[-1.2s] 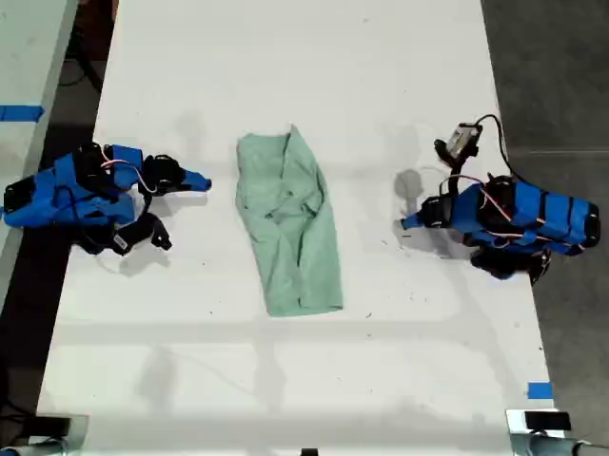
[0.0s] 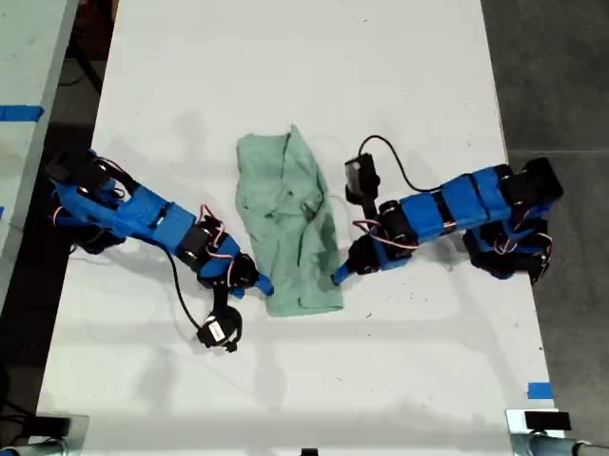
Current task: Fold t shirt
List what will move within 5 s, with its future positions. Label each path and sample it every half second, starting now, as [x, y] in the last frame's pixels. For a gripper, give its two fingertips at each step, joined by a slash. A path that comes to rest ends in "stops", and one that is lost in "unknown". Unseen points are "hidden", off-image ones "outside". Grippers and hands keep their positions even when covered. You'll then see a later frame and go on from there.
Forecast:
green t-shirt: [289, 224] [289, 224] [289, 225] [287, 226] [287, 227] [285, 230] [280, 220] [281, 210] stops
robot's left gripper: [252, 300]/[270, 298] [275, 303]/[281, 302] [277, 303]/[278, 303] [276, 304]/[277, 304] [276, 304]/[277, 304] [273, 317]/[274, 317] [253, 252]/[253, 252] [246, 139]/[257, 134] [179, 111]/[179, 111] [201, 230]/[201, 230] [191, 262]/[191, 262]
robot's right gripper: [371, 269]/[341, 275] [362, 280]/[333, 288] [345, 295]/[335, 298] [343, 299]/[318, 307] [334, 303]/[318, 308] [322, 310]/[320, 311] [300, 247]/[299, 248] [324, 147]/[301, 152] [400, 159]/[389, 159] [409, 255]/[408, 255] [417, 275]/[416, 275]

